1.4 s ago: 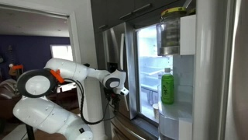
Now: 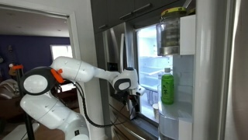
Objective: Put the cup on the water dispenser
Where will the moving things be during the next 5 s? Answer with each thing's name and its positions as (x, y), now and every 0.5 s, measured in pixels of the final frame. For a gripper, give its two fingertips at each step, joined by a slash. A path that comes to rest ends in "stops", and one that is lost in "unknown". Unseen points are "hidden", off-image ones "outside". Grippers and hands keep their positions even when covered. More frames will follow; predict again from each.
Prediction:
white patterned paper cup: (157, 111) (157, 111) (157, 111) (157, 111) (157, 111) (157, 111) (157, 111) (157, 111) (156, 111) (152, 112) (147, 112)
gripper: (137, 114)/(134, 106) (143, 112)/(140, 104) (145, 112)/(141, 105) (153, 114)/(148, 108) (157, 116)/(152, 109) (160, 116)/(155, 109) (160, 112)/(156, 105) (160, 112)/(156, 105) (159, 114)/(157, 109) (157, 111)/(157, 110) (152, 111)/(151, 111)

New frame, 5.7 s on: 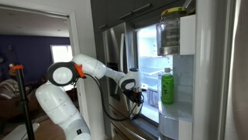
white patterned paper cup: (135, 108) (130, 102) (130, 102) (128, 104) (119, 104) (114, 101) (112, 100) (110, 99) (108, 99) stops
gripper: (139, 106)/(139, 106) (134, 101)/(134, 101) (134, 101)/(134, 101) (131, 104)/(130, 104) (121, 104)/(121, 104) (117, 99)/(117, 99) (116, 99)/(116, 99) (115, 99)/(115, 98) (110, 98)/(110, 98) stops

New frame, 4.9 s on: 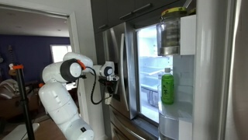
white patterned paper cup: (108, 98) (108, 99) (109, 99) (110, 98) (111, 97) (113, 96) (114, 95) (115, 94) stops
gripper: (111, 97)/(111, 97) (111, 97)/(111, 97) (112, 97)/(112, 97) (112, 96)/(112, 96) (114, 96)/(114, 96) (115, 94)/(115, 94) (116, 93)/(116, 93) (117, 92)/(117, 92) (118, 92)/(117, 92) (119, 92)/(116, 90) (118, 91)/(114, 89)

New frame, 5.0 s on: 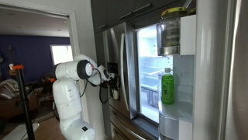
gripper: (118, 91)/(114, 89) (118, 90)/(114, 88) (117, 88)/(113, 86) (116, 87)/(112, 85) (114, 89)/(110, 87) (114, 89)/(110, 87) (114, 88)/(110, 86) (114, 88)/(108, 86) (114, 88)/(107, 87) (112, 83)/(105, 84) (112, 84)/(104, 84)

